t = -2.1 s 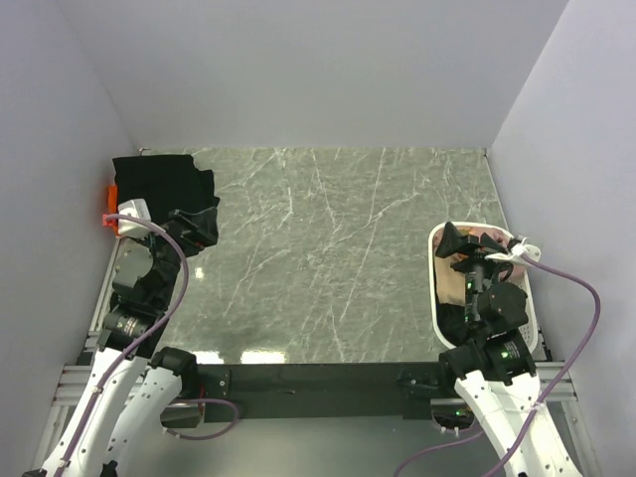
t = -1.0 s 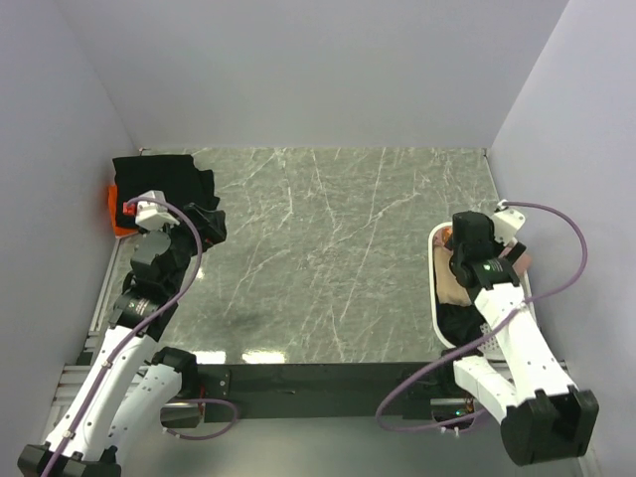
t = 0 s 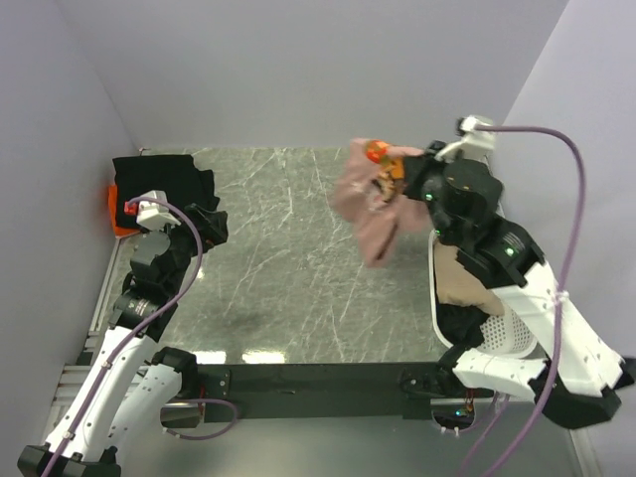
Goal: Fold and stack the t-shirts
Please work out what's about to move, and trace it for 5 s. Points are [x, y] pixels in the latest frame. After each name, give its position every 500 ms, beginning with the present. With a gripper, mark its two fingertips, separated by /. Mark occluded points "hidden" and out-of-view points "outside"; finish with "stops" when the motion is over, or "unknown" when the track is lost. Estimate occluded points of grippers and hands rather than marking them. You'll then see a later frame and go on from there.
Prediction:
pink printed t-shirt: [380, 198] [310, 254] [310, 254] [310, 254] [310, 252] [316, 236] [311, 233] [324, 254] stops
robot's left gripper: [193, 223]/[224, 212] [225, 230]/[256, 224] [283, 256]/[313, 260] [305, 265]/[334, 272] [311, 269]/[315, 270] [282, 225]/[282, 225] [208, 190]/[239, 183] [252, 242]/[284, 243] [248, 265]/[279, 264] [251, 272]/[281, 272] [250, 281]/[279, 281]
robot's right gripper: [406, 158]/[406, 158] [358, 215]/[384, 216] [363, 249]/[387, 252] [366, 255]/[387, 258] [370, 259]/[370, 259] [383, 193]/[383, 193] [385, 185]/[385, 185] [378, 200]/[379, 200] [368, 220]/[387, 223] [372, 243]/[392, 245] [370, 257]/[389, 260]

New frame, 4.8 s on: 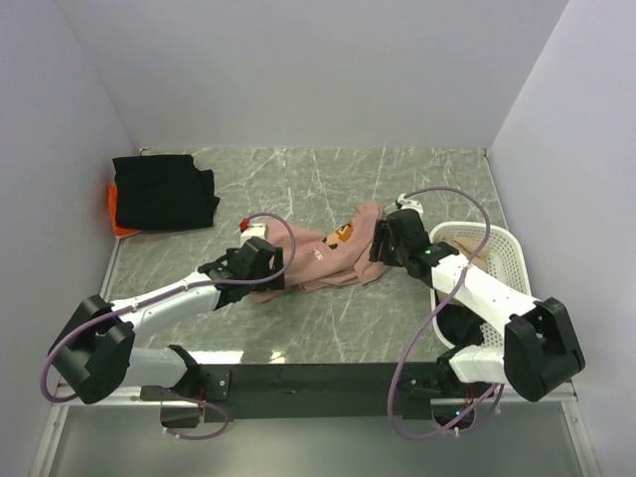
pink printed t-shirt: [324, 254] [324, 254] [327, 253] [337, 248] [327, 247] [320, 249] [320, 249] [320, 249] [320, 249] [303, 250] [306, 256]
robot's left gripper: [250, 278]/[280, 278] [258, 286]/[273, 286] [266, 269]/[266, 269] [259, 221]/[259, 221] [234, 197]/[251, 195] [250, 239]/[277, 237] [251, 255]/[276, 253] [258, 252]/[272, 252] [266, 250]/[266, 250] [214, 213]/[214, 213] [204, 226]/[204, 226]
robot's right gripper: [372, 252]/[392, 255] [373, 262]/[382, 263] [389, 250]/[389, 250] [428, 213]/[428, 213] [421, 195]/[421, 195] [397, 204]/[397, 204] [394, 208]/[394, 208] [393, 211]/[393, 211] [392, 213]/[392, 213] [365, 237]/[365, 237] [350, 284]/[373, 282]

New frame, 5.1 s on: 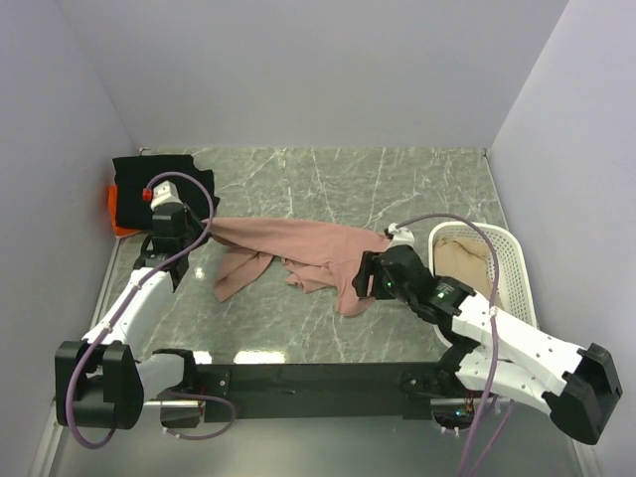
pink printed t-shirt: [306, 257] [306, 257] [306, 257] [306, 257] [306, 256] [319, 251] [354, 246] [389, 240] [349, 248] [319, 177] [338, 164]
robot's left gripper: [205, 226]/[205, 226] [207, 226]/[207, 226] [207, 227]/[207, 227] [208, 227]/[208, 227] [208, 227]/[208, 227] [209, 207]/[209, 207] [179, 152]/[179, 152] [164, 130]/[164, 130] [192, 138]/[192, 138] [208, 69]/[208, 69] [195, 117]/[195, 117]
robot's right gripper: [353, 282]/[376, 282] [373, 301]/[392, 305] [372, 298]/[390, 301] [364, 290]/[379, 292] [368, 293]/[368, 293] [404, 231]/[404, 231] [485, 141]/[485, 141] [614, 126]/[614, 126] [503, 114]/[503, 114] [402, 46]/[402, 46] [503, 66]/[503, 66]

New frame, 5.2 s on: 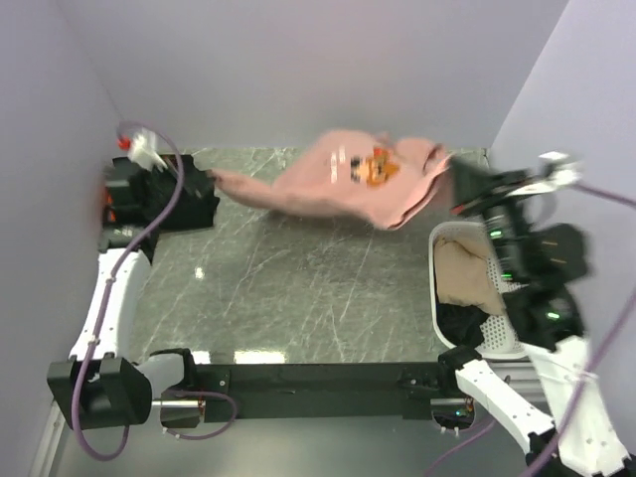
pink printed t-shirt: [348, 181] [336, 220] [337, 224] stops
crumpled black t-shirt: [461, 324] [461, 324] [461, 324] hidden hidden hidden hidden hidden [474, 325] stops
robot's left gripper: [213, 177]/[213, 177] [233, 243]/[235, 242] [237, 239]/[240, 237] [274, 237]/[276, 236] [298, 235]/[300, 235] [298, 232]/[300, 232] [294, 236]/[296, 236] [271, 251]/[272, 251] [249, 247]/[250, 246] [255, 237]/[256, 237] [317, 258]/[318, 258]
robot's right gripper: [446, 156]/[446, 156] [402, 254]/[402, 254] [394, 284]/[394, 284] [399, 292]/[423, 300] [381, 294]/[412, 304] [394, 296]/[423, 312] [413, 287]/[437, 309] [401, 296]/[424, 308] [384, 310]/[408, 317] [383, 316]/[408, 321] [392, 313]/[416, 319]

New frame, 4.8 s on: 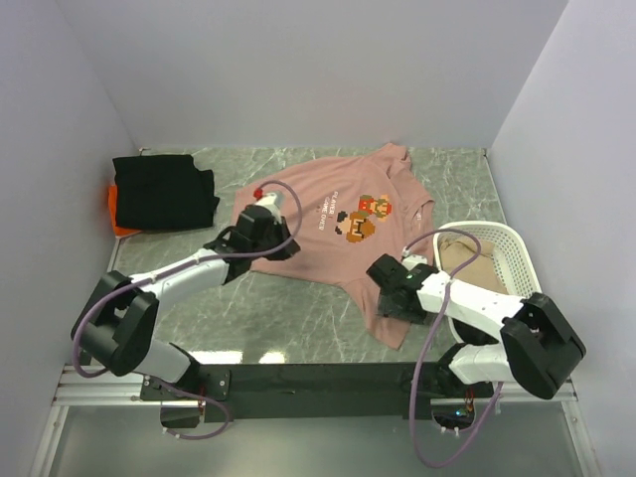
pink printed t-shirt: [338, 228] [338, 228] [338, 228] [336, 240] [333, 252] [333, 254] [330, 258] [327, 263] [325, 267] stops
robot's left gripper: [297, 247]/[298, 247] [355, 277]/[356, 278] [367, 295]/[368, 295] [362, 310]/[363, 311] [363, 342]/[363, 342] [328, 247]/[331, 247] [294, 238]/[296, 238] [276, 250]/[277, 250] [269, 262]/[272, 261] [259, 166]/[279, 163] [253, 197]/[274, 199]
robot's right gripper: [387, 314]/[412, 320] [395, 310]/[419, 317] [395, 300]/[419, 308] [395, 294]/[420, 303] [386, 272]/[413, 281] [356, 236]/[382, 242] [330, 233]/[352, 236] [301, 240]/[320, 240] [290, 256]/[309, 255] [306, 218]/[329, 218] [327, 244]/[349, 245]

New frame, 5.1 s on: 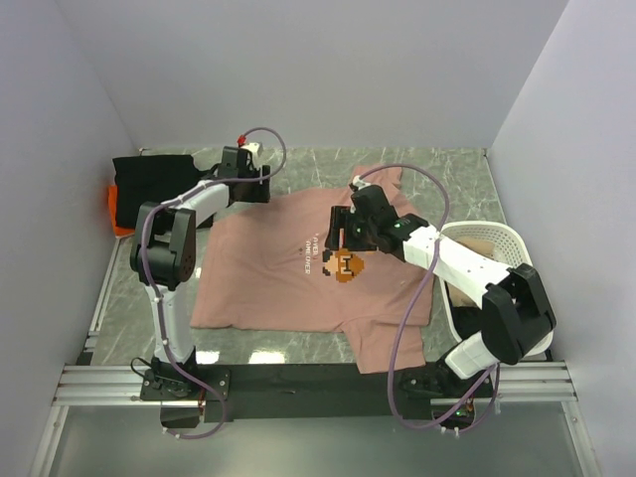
pink printed t-shirt: [325, 267] [325, 267] [330, 271] [335, 274] [337, 276] [336, 276] [338, 277] stops
robot's left gripper: [249, 196]/[270, 198] [255, 207]/[273, 209] [266, 212]/[266, 212] [306, 223]/[307, 223] [300, 239]/[320, 245] [274, 232]/[296, 233] [282, 255]/[282, 255] [287, 268]/[306, 273] [281, 260]/[300, 261] [283, 252]/[299, 252] [289, 252]/[295, 252]
robot's right gripper: [327, 244]/[349, 245] [328, 248]/[350, 249] [330, 254]/[353, 255] [333, 251]/[356, 252] [343, 248]/[367, 250] [343, 250]/[367, 252] [344, 253]/[368, 255] stops

